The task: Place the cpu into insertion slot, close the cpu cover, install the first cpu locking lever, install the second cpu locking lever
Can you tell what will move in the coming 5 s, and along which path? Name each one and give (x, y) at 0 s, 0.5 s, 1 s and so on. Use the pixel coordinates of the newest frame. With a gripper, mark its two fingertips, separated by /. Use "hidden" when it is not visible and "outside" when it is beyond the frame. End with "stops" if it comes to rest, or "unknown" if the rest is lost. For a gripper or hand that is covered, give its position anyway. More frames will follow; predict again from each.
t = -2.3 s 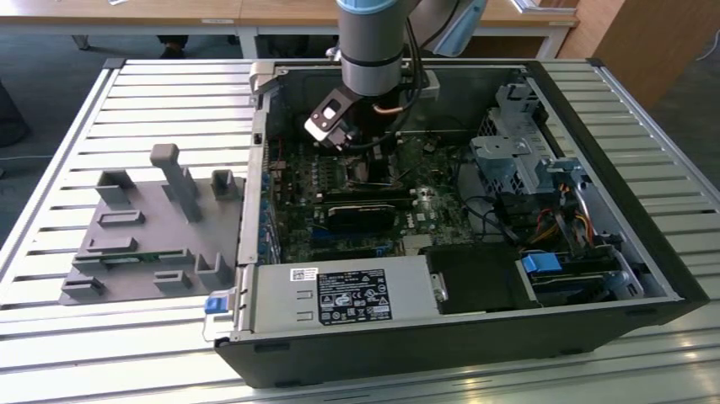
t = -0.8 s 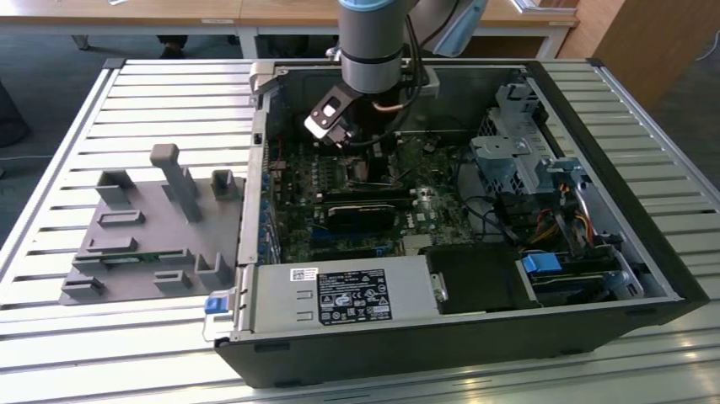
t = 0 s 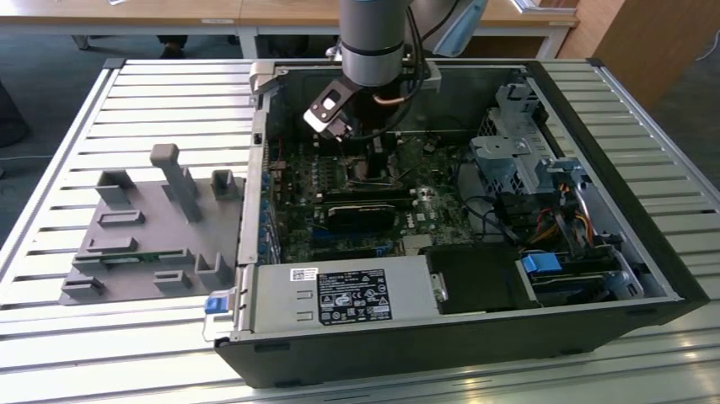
gripper: (372, 184)/(368, 161) (371, 180)/(368, 165) (370, 176)/(369, 169) (369, 172)/(369, 171) (369, 171)/(369, 171) (369, 171)/(369, 170) (369, 170)/(369, 170) (370, 169)/(369, 168) (370, 166)/(370, 166) (370, 160)/(370, 159) (371, 151)/(371, 151)

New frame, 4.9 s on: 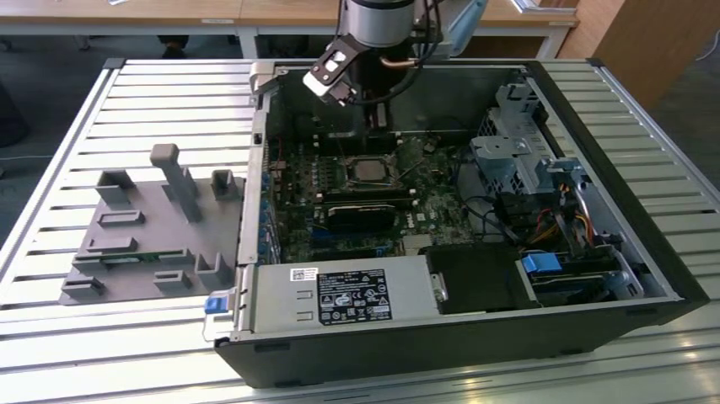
gripper: (371, 153)/(371, 152) (372, 149)/(372, 148) (373, 153)/(372, 152) (372, 150)/(372, 150) (379, 150)/(379, 149) (386, 149)/(386, 149) (392, 149)/(392, 149) (401, 149)/(401, 148) (406, 149)/(406, 148) (410, 150)/(409, 149) (412, 151)/(412, 150)

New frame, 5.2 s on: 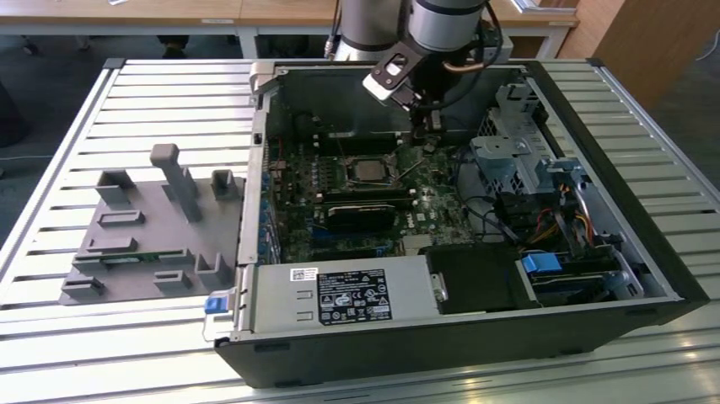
gripper: (414, 151)/(413, 150) (416, 151)/(416, 150) (419, 151)/(419, 150) (421, 150)/(421, 149) (424, 149)/(424, 149) (429, 150)/(429, 150) (430, 151)/(429, 151) (429, 153)/(429, 152) stops

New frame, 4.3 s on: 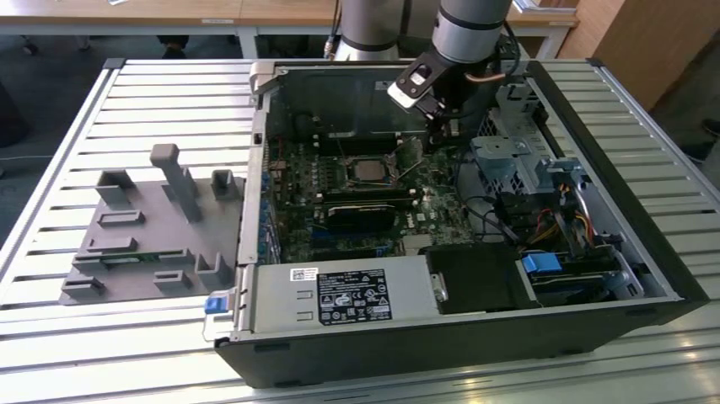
metal cpu cover: (409, 157) (407, 156) (406, 156) (403, 155) (400, 155) (395, 154) (388, 157) (381, 162) (374, 166) stops
gripper: (428, 155)/(428, 155) (427, 156)/(427, 155) (423, 156)/(423, 155) (420, 156)/(420, 155) (417, 156)/(417, 156) (411, 157)/(411, 156) (406, 157)/(406, 157) (402, 158)/(402, 157) (399, 159)/(398, 158) (395, 160)/(395, 159) (391, 162)/(391, 161)

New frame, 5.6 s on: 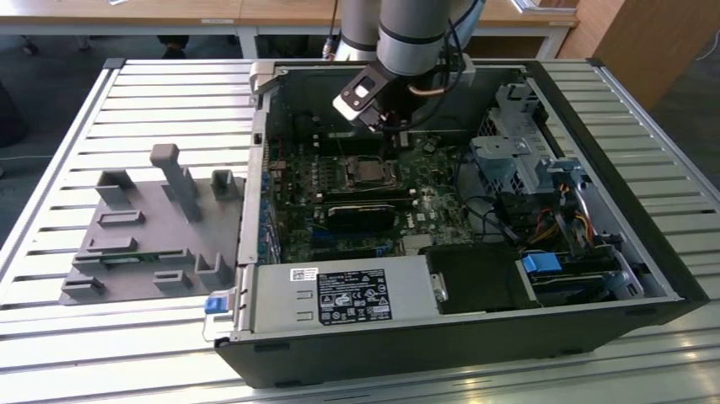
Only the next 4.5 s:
gripper: (388, 164)/(387, 163) (386, 167)/(385, 166) (380, 168)/(380, 167) (374, 169)/(374, 168) (371, 169)/(371, 168) (365, 169)/(365, 169) (362, 171)/(361, 171) (359, 174)/(359, 173) stops

